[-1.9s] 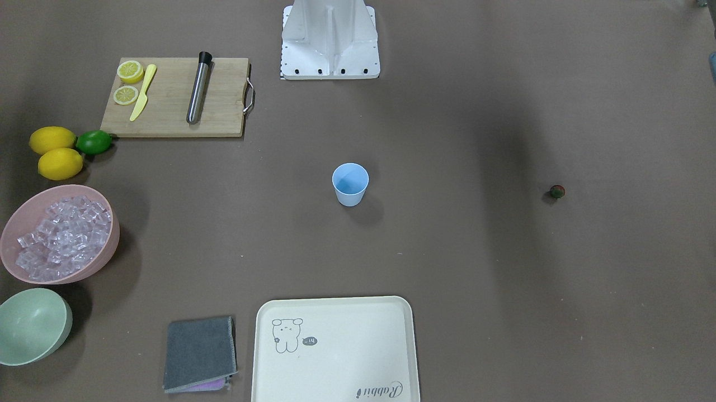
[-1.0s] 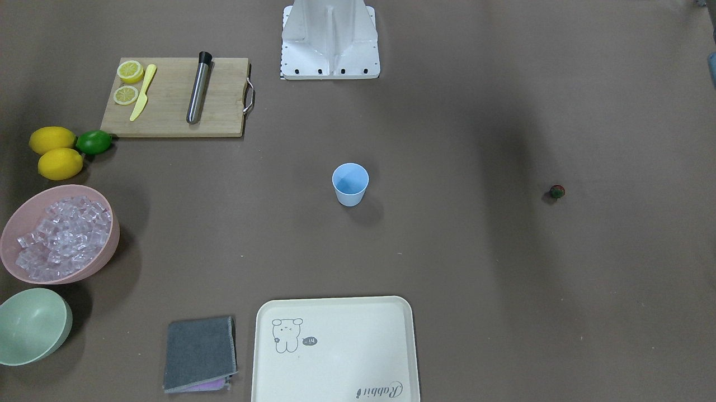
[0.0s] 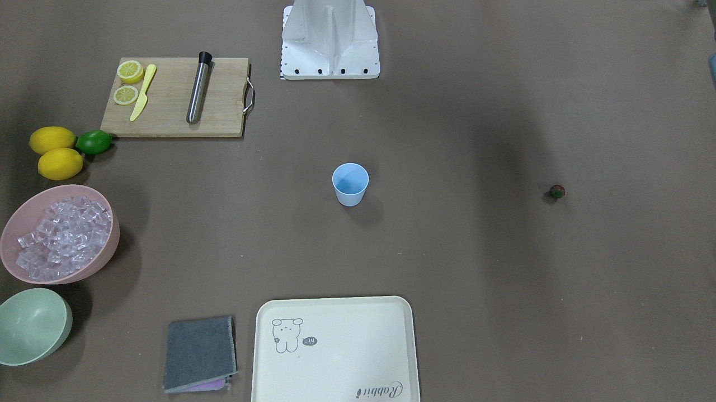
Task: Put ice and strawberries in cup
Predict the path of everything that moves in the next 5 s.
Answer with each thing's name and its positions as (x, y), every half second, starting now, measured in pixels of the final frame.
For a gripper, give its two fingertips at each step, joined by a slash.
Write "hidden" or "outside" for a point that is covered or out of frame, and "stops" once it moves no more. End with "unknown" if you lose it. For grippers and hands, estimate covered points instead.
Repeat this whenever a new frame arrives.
clear ice cube: (69, 216) (69, 216) (69, 216) (69, 216) (69, 216) (69, 216) (69, 216) (69, 216) (69, 215) (83, 218) (102, 223)
robot's left gripper: outside outside/(715, 197) stops
robot's right gripper: outside outside outside (13, 210)/outside (76, 205)/(30, 212) (92, 205)/(47, 211) (89, 206)/(45, 212) (89, 207)/(51, 213) (81, 209)/(62, 213) stops

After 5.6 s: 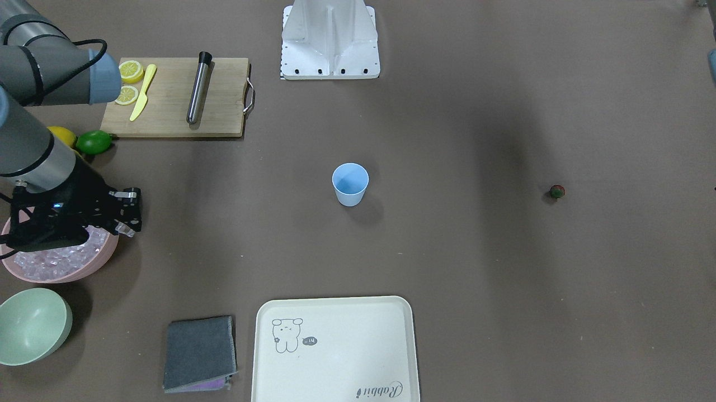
clear ice cube: (125, 229) (221, 207) (283, 183) (341, 158) (344, 166) (346, 174) (348, 182) (348, 184) stops
robot's right gripper: (138, 228)/(119, 230) (230, 208)/(212, 211) (311, 177)/(293, 181) (348, 158)/(333, 162) (356, 166)/(340, 170) (357, 173)/(342, 177) (358, 171)/(340, 176) (356, 178)/(316, 186) (261, 209)/(217, 219) (128, 210)/(81, 223) (58, 199)/(10, 213)

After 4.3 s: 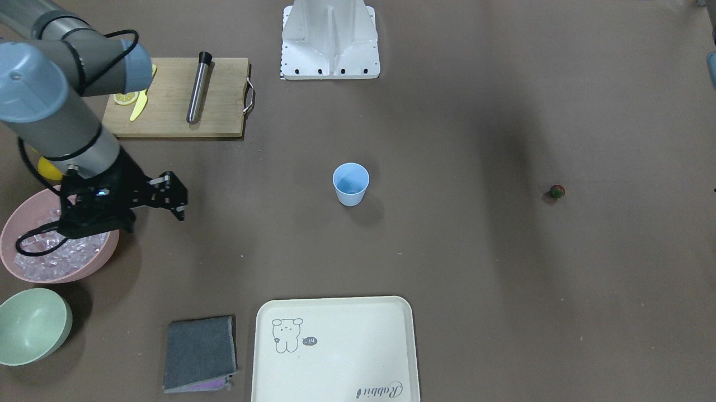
robot's right gripper: (187, 217)/(141, 228) (77, 200)/(29, 215) (53, 211)/(6, 227) (67, 227)/(22, 243) (71, 212)/(24, 226) (81, 221)/(37, 236) (81, 227)/(41, 241) (80, 229)/(46, 240) (76, 231)/(55, 239) (76, 233)/(58, 239) (75, 234)/(61, 239)

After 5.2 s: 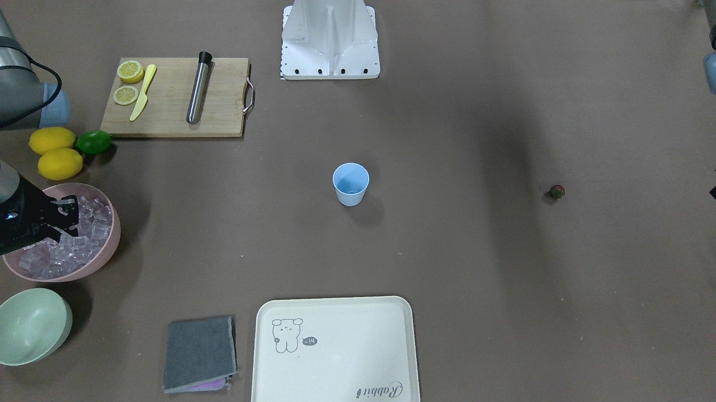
clear ice cube: (66, 239) (65, 238) (64, 236) (89, 232) (137, 224) (186, 215) (273, 177) (329, 157) (336, 164) (344, 170) (347, 177)
robot's right gripper: (74, 234)/(62, 239) (76, 233)/(64, 238) (76, 231)/(64, 236) (71, 222)/(58, 226) (98, 222)/(85, 227) (191, 209)/(178, 213) (292, 173)/(280, 175) (345, 142)/(334, 144) (353, 154)/(343, 156) (350, 166)/(340, 168) (351, 165)/(341, 166)

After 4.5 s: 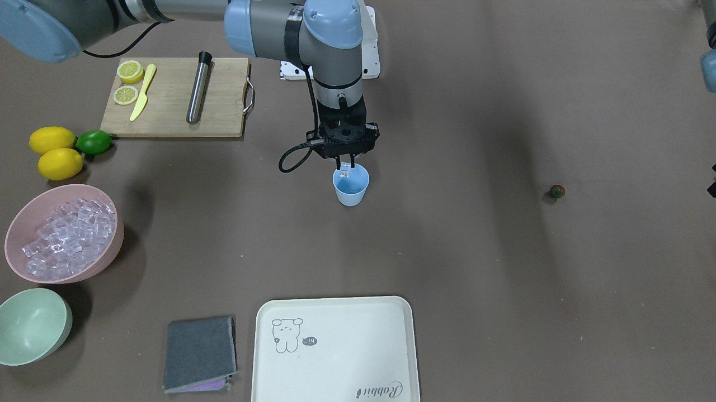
clear ice cube: (345, 171) (347, 177) (349, 183) stops
robot's right gripper: (350, 166)/(340, 168) (351, 165)/(341, 166) (351, 166)/(340, 168) (361, 169)/(338, 172) (344, 180)/(313, 186) (239, 199)/(204, 207) (127, 218)/(89, 228) (68, 213)/(29, 224) (57, 211)/(18, 223) (74, 218)/(37, 231) (81, 222)/(45, 235)

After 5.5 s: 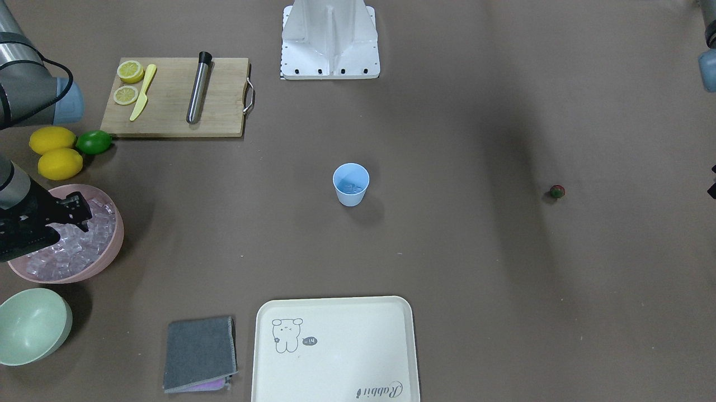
robot's right gripper: (84, 228)/(48, 241) (82, 222)/(44, 233) (85, 223)/(48, 234) (84, 226)/(47, 237) (84, 227)/(48, 238) (87, 227)/(51, 238) (100, 229)/(67, 239) (102, 230)/(73, 239) (97, 232)/(81, 237) (95, 233)/(84, 236) (99, 229)/(74, 237)

